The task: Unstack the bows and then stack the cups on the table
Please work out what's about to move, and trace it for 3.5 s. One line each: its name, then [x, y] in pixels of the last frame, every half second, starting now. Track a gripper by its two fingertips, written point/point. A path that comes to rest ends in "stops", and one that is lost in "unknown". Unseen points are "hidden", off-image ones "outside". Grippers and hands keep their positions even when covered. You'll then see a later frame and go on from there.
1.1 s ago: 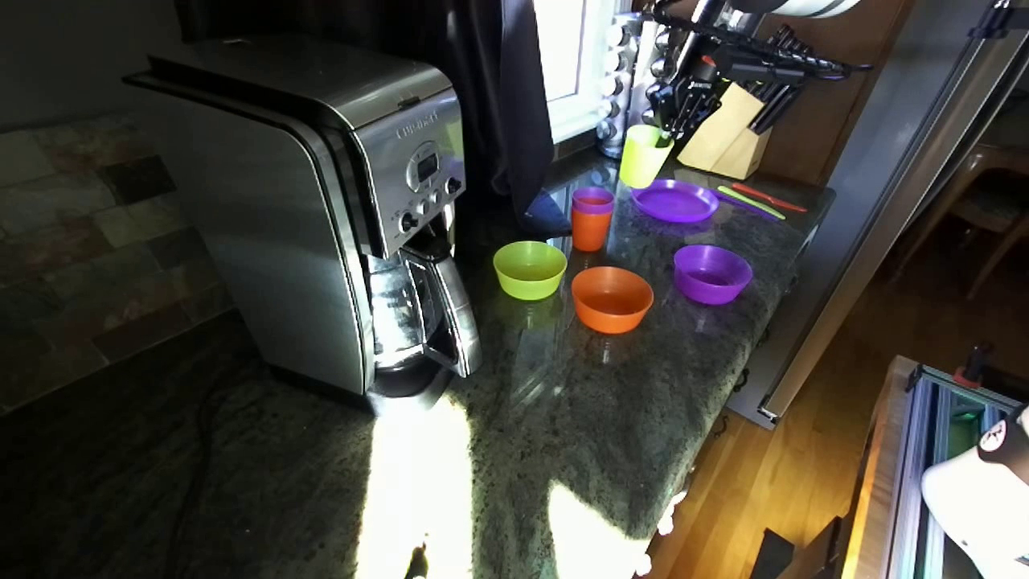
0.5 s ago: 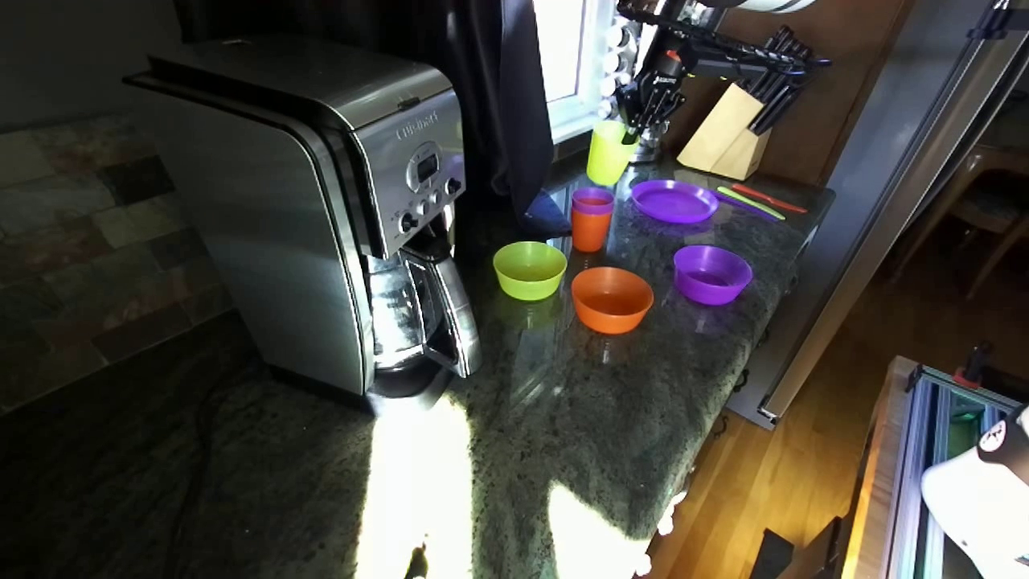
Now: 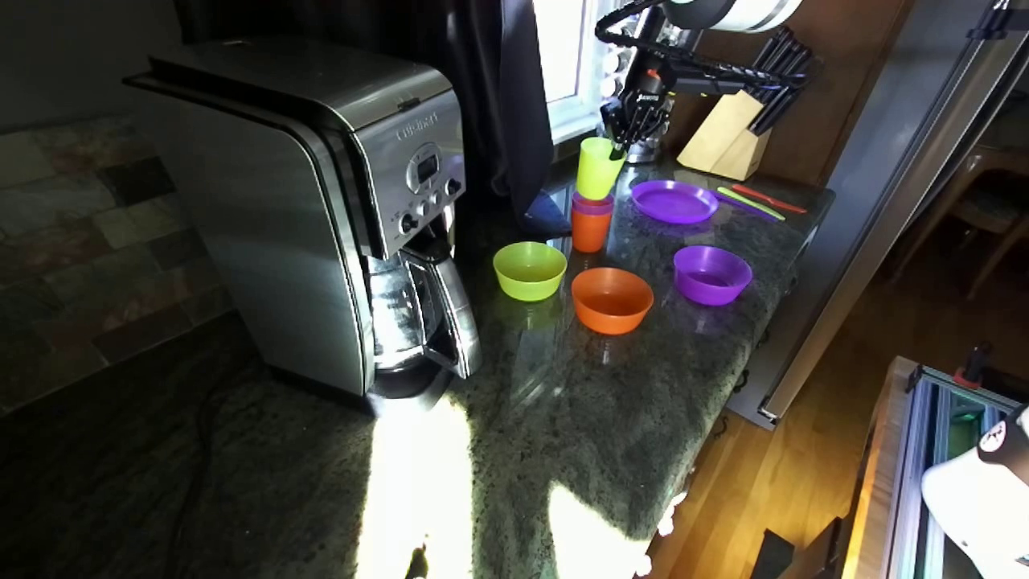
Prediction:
green cup: [598, 169] [598, 179] [592, 207] stops
gripper: [617, 161]/[615, 161] [616, 173]/[615, 173] [623, 177]/[608, 178] [634, 165]/[598, 169] [641, 152]/[602, 154] [666, 137]/[625, 138] [692, 126]/[648, 125] [703, 122]/[658, 121]

